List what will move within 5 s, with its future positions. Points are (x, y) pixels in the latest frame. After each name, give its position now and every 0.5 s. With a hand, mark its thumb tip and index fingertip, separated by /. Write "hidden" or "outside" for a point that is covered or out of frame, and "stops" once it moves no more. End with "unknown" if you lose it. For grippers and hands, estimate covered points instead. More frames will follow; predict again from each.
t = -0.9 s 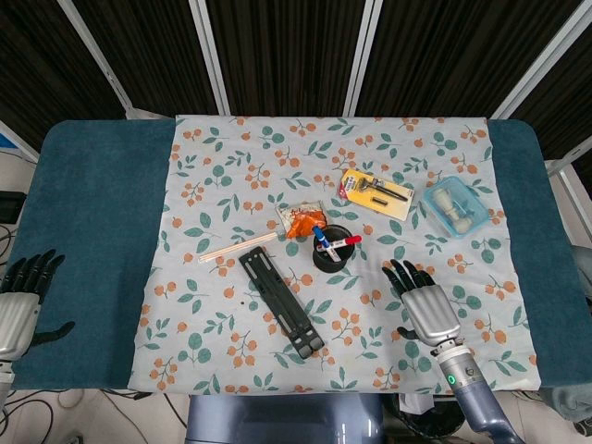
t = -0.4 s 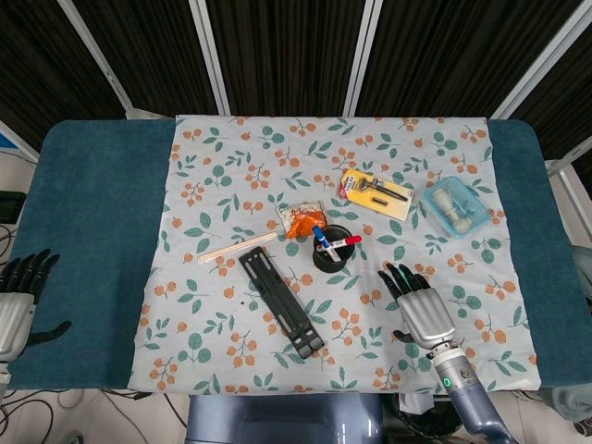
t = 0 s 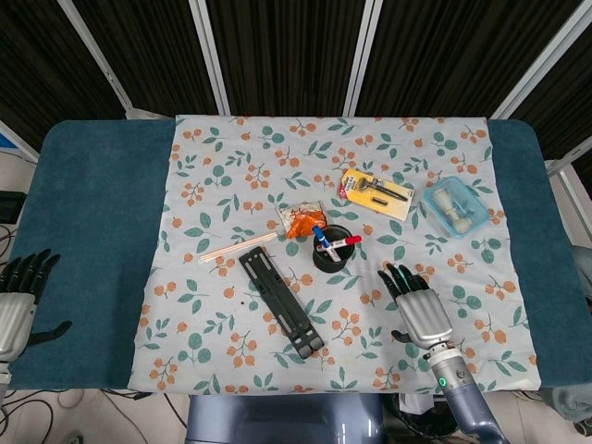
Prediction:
green marker pen: (408, 286) (408, 286) (408, 286) (408, 286) (410, 285) (407, 288) (402, 284) (387, 259) (371, 236) hidden hidden
right robot hand: (391, 332)/(378, 272) (399, 322)/(393, 276) (402, 311)/(401, 280) (407, 306)/(409, 277) (413, 302)/(416, 280) (417, 299)/(418, 286) (415, 290)/(415, 281) (403, 262)/(399, 252) (383, 238)/(377, 229) (361, 240)/(354, 232) (342, 251)/(332, 244)

